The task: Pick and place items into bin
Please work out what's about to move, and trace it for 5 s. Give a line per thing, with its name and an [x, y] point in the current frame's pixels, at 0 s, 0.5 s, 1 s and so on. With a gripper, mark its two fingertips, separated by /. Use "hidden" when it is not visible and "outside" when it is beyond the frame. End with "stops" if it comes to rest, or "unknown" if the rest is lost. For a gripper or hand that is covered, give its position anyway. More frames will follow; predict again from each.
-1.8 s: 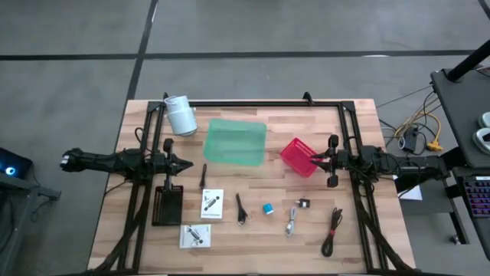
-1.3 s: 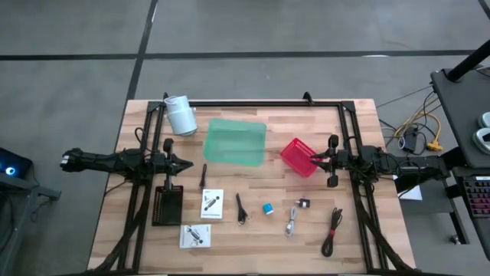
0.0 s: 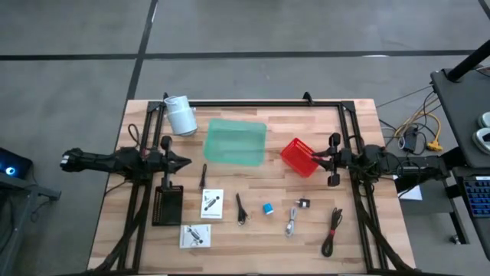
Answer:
robot's right gripper: [310, 158]/[310, 155] [310, 160]/[310, 150] [310, 169]/[308, 157] [298, 188]/[294, 176] [295, 202]/[295, 191] [305, 208]/[307, 198] [305, 209]/[307, 198] [303, 207]/[305, 197] [303, 208]/[305, 197] [304, 205]/[304, 199] [301, 201]/[302, 194]

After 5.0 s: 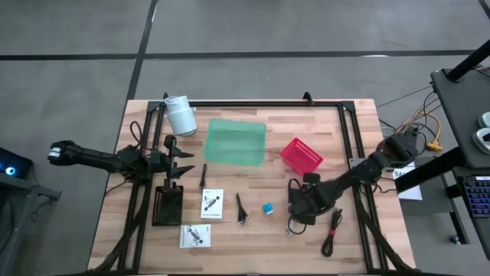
robot's right gripper: [301, 201]/[302, 194] [300, 187]/[301, 181] [304, 174]/[305, 168] [306, 164]/[309, 159] [308, 160]/[311, 155] [306, 159]/[310, 154] [311, 162]/[316, 158] [309, 162]/[313, 158] [310, 163]/[314, 158] [309, 164]/[314, 158] [299, 162]/[304, 156]

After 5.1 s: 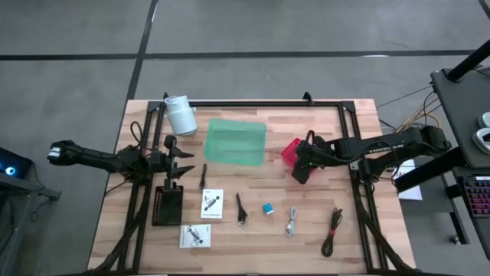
robot's right gripper: [293, 164]/[297, 157] [280, 180]/[281, 171] [274, 204]/[272, 193] [268, 212]/[264, 196] [270, 215]/[266, 202] [270, 214]/[267, 203] [269, 214]/[266, 204] [269, 214]/[266, 204] [269, 214]/[266, 204] [269, 213]/[266, 205] [272, 205]/[270, 197]

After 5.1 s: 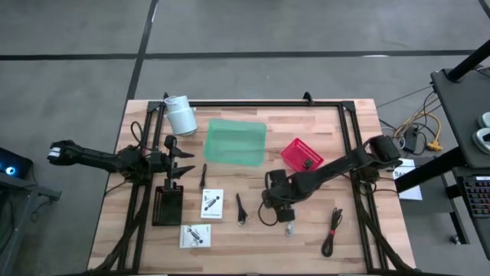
blue cube charger: hidden hidden [292, 158] [295, 151] [296, 148] [296, 152] hidden [299, 159] stops
robot's right gripper: [274, 202]/[272, 194] [285, 181]/[285, 173] [291, 163]/[294, 156] [292, 155]/[298, 150] [293, 152]/[299, 148] [292, 153]/[300, 147] [284, 160]/[291, 153] [283, 197]/[281, 186] [291, 224]/[284, 214] [292, 226]/[286, 217] [295, 224]/[290, 217]

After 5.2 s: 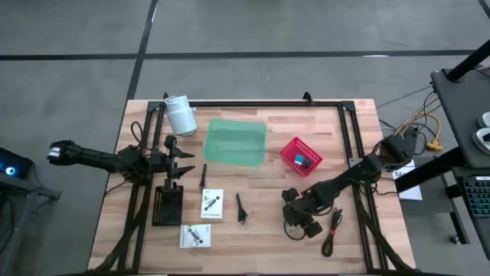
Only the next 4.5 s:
coiled white cable: [291, 222] [290, 220] [276, 217] [263, 199] [255, 172] [251, 150] [250, 137] [250, 131] [249, 125] [247, 126]
robot's right gripper: [295, 223]/[291, 217] [293, 220]/[292, 219] [278, 216]/[277, 215] [262, 197]/[262, 196] [254, 171]/[255, 170] [251, 148]/[251, 148] [251, 135]/[251, 135] [250, 132]/[250, 131] [253, 126]/[253, 126] [250, 128]/[250, 127]

